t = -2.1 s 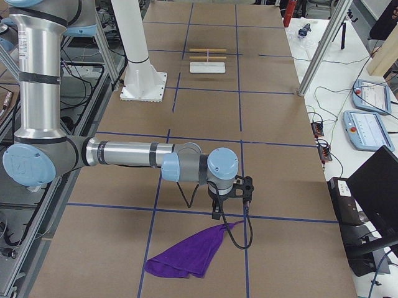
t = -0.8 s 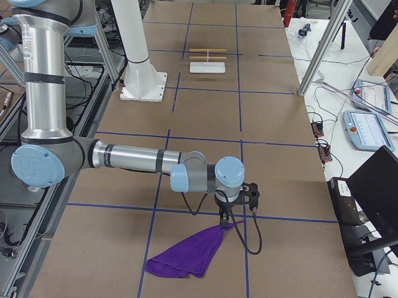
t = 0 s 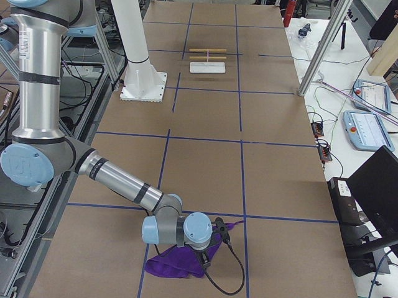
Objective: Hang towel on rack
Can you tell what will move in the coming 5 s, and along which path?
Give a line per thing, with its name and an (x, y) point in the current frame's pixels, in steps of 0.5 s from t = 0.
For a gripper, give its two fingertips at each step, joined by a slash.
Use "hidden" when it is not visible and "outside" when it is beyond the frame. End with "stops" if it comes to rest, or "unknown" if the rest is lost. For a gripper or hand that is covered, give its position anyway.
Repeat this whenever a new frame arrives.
purple towel: (189, 254) (189, 254) (189, 254) (189, 254) (205, 240) (222, 225) (235, 194) (243, 148) (252, 101) (246, 76) (237, 56)
robot's left gripper: outside outside outside outside outside outside outside outside outside (248, 9)/(248, 10) (240, 26)/(242, 23)
robot's right gripper: (196, 237)/(204, 259) (189, 246)/(197, 268) (187, 248)/(195, 269) (191, 252)/(196, 262) (199, 248)/(200, 249) (218, 228)/(218, 229) (251, 183)/(252, 184) (267, 128)/(267, 129) (257, 87)/(258, 88) (243, 59)/(243, 60) (232, 42)/(232, 43)

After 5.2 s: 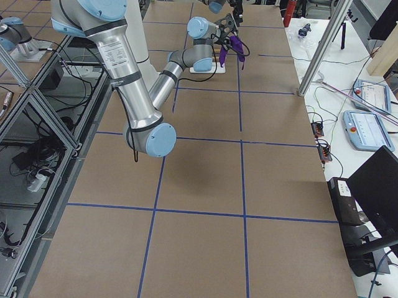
purple towel: (233, 48) (230, 45) (226, 42) (224, 41) (223, 40) (222, 43) (221, 55) (224, 56) (229, 52) (231, 49) (220, 53)
robot's left gripper: (236, 31)/(239, 27) (231, 41)/(238, 33) (226, 46)/(234, 38) (225, 46)/(233, 39) (227, 47)/(232, 41) (229, 45)/(230, 45) (230, 44)/(230, 44) (230, 43)/(231, 43) (232, 41)/(232, 41) (234, 34)/(234, 33) (226, 37)/(227, 37)
robot's right gripper: (229, 39)/(229, 40) (221, 34)/(222, 35) (222, 32)/(222, 33) (219, 31)/(220, 31) (218, 28)/(218, 29) (218, 28)/(218, 29) (213, 23)/(218, 33) (199, 33)/(207, 49) (209, 61)/(216, 79) (235, 96)/(238, 116) (241, 125)/(241, 145)

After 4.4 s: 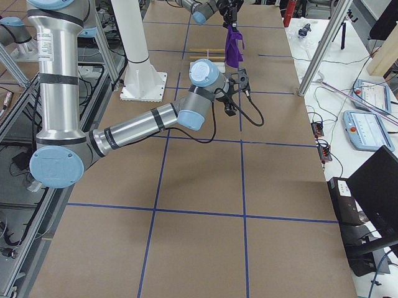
purple towel: (233, 48) (223, 52) (213, 56) (208, 57) (209, 55) (209, 53) (210, 52) (210, 53) (210, 57) (209, 60) (209, 60)
robot's left gripper: (234, 35)/(235, 34) (228, 37)/(228, 36) (220, 42)/(220, 42) (213, 43)/(213, 43) (213, 42)/(213, 42) (213, 34)/(214, 34) (215, 33)/(215, 33) (215, 37)/(215, 38) (214, 37)/(215, 39) (213, 32)/(216, 38) (217, 25)/(218, 33)
robot's right gripper: (229, 89)/(234, 108) (243, 118)/(243, 138) (230, 151)/(230, 170) (213, 168)/(214, 187) (209, 167)/(209, 187) (211, 165)/(210, 184) (211, 164)/(211, 184) (211, 163)/(211, 183) (212, 162)/(213, 181) stops

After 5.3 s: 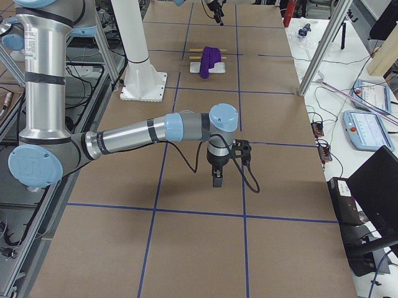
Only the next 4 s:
robot's left gripper: (222, 19)/(221, 28) (228, 15)/(226, 22) (229, 6)/(227, 13) outside/(225, 1) outside/(222, 0) stops
robot's right gripper: (215, 166)/(216, 186) (219, 173)/(220, 194) (218, 175)/(219, 197) (218, 177)/(218, 199) (217, 178)/(217, 199) (216, 179)/(216, 201) stops

